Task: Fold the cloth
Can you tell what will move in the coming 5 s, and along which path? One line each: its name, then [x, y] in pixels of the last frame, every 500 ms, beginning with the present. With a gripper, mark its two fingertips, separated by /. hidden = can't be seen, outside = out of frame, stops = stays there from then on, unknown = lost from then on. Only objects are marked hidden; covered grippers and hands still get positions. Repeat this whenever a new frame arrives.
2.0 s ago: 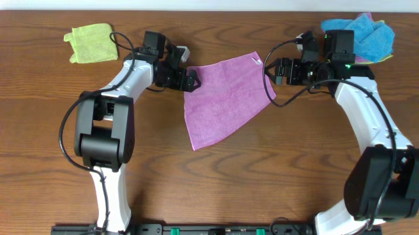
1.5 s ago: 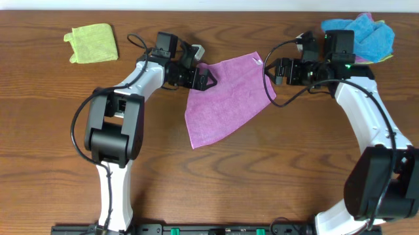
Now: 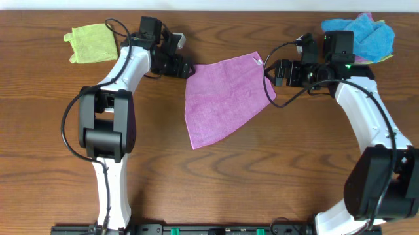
robot's left gripper: [177, 69]/[196, 73] [184, 71]/[202, 74] [194, 68]/[209, 72] [198, 74]/[211, 76] [196, 76]/[209, 75] [205, 64]/[213, 64] [198, 54]/[214, 61] [192, 53]/[210, 61] [194, 61]/[210, 68] [194, 70]/[209, 76] [195, 75]/[207, 80]

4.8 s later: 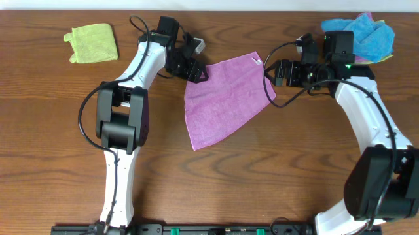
purple cloth with white tag: [225, 98] [225, 98] [224, 95] [217, 89] [210, 82] [208, 80] [203, 81] [193, 84] [186, 84] [193, 77] [197, 72]
robot's left gripper: [195, 74]/[209, 80] [196, 76]/[206, 80] [198, 68]/[198, 68] [187, 51]/[187, 51] [186, 51]/[187, 51] [186, 51]/[186, 51] [186, 51]/[186, 51] [186, 51]/[187, 51] [185, 50]/[185, 50] [181, 42]/[181, 42] [175, 39]/[175, 39]
robot's right gripper: [265, 72]/[288, 75] [265, 72]/[288, 75] [266, 72]/[289, 75] [251, 80]/[273, 82] [243, 72]/[262, 74] [240, 70]/[255, 74] [226, 78]/[238, 84] [221, 85]/[226, 94] [213, 86]/[213, 95] [229, 68]/[229, 74] [240, 58]/[243, 67]

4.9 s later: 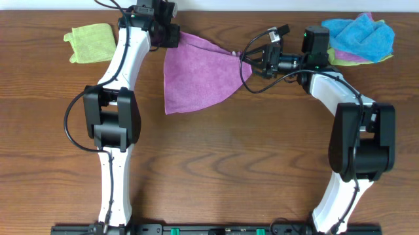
purple cloth with white tag: [198, 72] [190, 70] [183, 69] [178, 68] [177, 68] [176, 68] [175, 69] [177, 69] [177, 69] [177, 69] [188, 74]
robot's left gripper: [177, 39]/[177, 39] [159, 39]/[159, 39] [147, 40]/[148, 40] [137, 41]/[138, 41] [140, 41]/[140, 41] [138, 43]/[139, 43] [154, 51]/[154, 51] [159, 55]/[159, 55] [159, 55]/[160, 55] [160, 55]/[160, 55] [159, 61]/[160, 61]
robot's right gripper: [241, 57]/[243, 65] [240, 61]/[244, 72] [229, 78]/[242, 88] [225, 79]/[239, 87] [195, 91]/[209, 94] [196, 76]/[209, 77] [194, 52]/[208, 53] [196, 47]/[208, 48] [204, 49]/[204, 49] [209, 55]/[209, 55] [222, 70]/[222, 70]

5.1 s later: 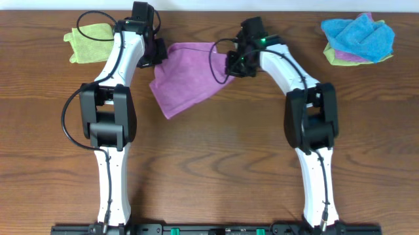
purple cloth with white tag: [191, 75] [195, 77] [200, 79] [202, 80] [200, 80] [197, 82] [189, 83] [180, 80] stops
robot's left gripper: [160, 61]/[161, 61] [176, 60]/[176, 60] [177, 58]/[178, 58] [172, 57]/[172, 57] [168, 55]/[168, 55] [165, 48]/[166, 48] [162, 48]/[162, 48] [153, 47]/[154, 47] stops
robot's right gripper: [229, 73]/[229, 73] [247, 81]/[247, 81] [239, 65]/[239, 65] [241, 68]/[241, 68] [242, 77]/[242, 77] [240, 95]/[240, 95] [228, 108]/[228, 108] [222, 114]/[222, 114] [215, 74]/[220, 73] [227, 29]/[236, 30] [212, 37]/[219, 39]

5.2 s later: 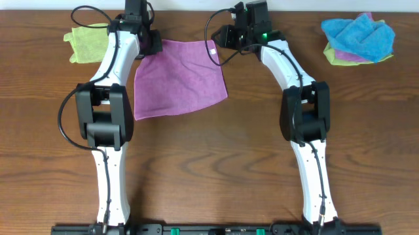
purple cloth with white tag: [179, 79] [181, 79] [183, 79] [184, 79] [183, 79] [193, 74] [200, 56] [208, 60] [217, 70] [222, 89] [221, 122]
robot's left gripper: [154, 48]/[155, 48] [161, 50]/[161, 50] [166, 51]/[167, 51] [171, 52]/[171, 52] [167, 52]/[168, 52] [163, 49]/[164, 49] [169, 23]/[169, 23] [185, 33]/[185, 33] [178, 38]/[179, 38] [172, 74]/[173, 74] [171, 103]/[171, 103]
robot's right gripper: [212, 36]/[219, 38] [215, 44]/[222, 46] [218, 42]/[224, 43] [215, 45]/[220, 45] [218, 47]/[218, 47] [229, 35]/[229, 35] [245, 33]/[245, 33] [261, 46]/[261, 46] [274, 60]/[274, 60] [287, 91]/[287, 91] [287, 120]/[287, 120]

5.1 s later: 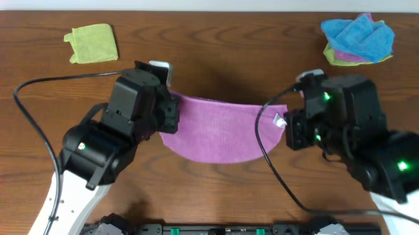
purple cloth with white tag: [221, 129] [219, 110] [218, 153] [214, 140] [211, 127] [210, 119] [210, 128] [210, 117] [210, 109] [208, 106] [206, 102]
robot's left gripper: [171, 99]/[171, 99] [169, 95]/[170, 95] [160, 128]/[160, 128] [167, 111]/[168, 111] [168, 98]/[168, 98] [168, 92]/[168, 92] [159, 123]/[160, 123] [171, 83]/[172, 83] [169, 69]/[170, 69] [141, 68]/[169, 64] [142, 108]/[171, 107]
robot's right gripper: [284, 114]/[284, 114] [276, 107]/[276, 107] [283, 144]/[283, 144] [266, 128]/[266, 128] [262, 109]/[262, 109] [262, 103]/[262, 103] [273, 139]/[273, 139] [261, 92]/[261, 92] [252, 77]/[252, 77] [250, 73]/[276, 75] [258, 109]/[284, 109]

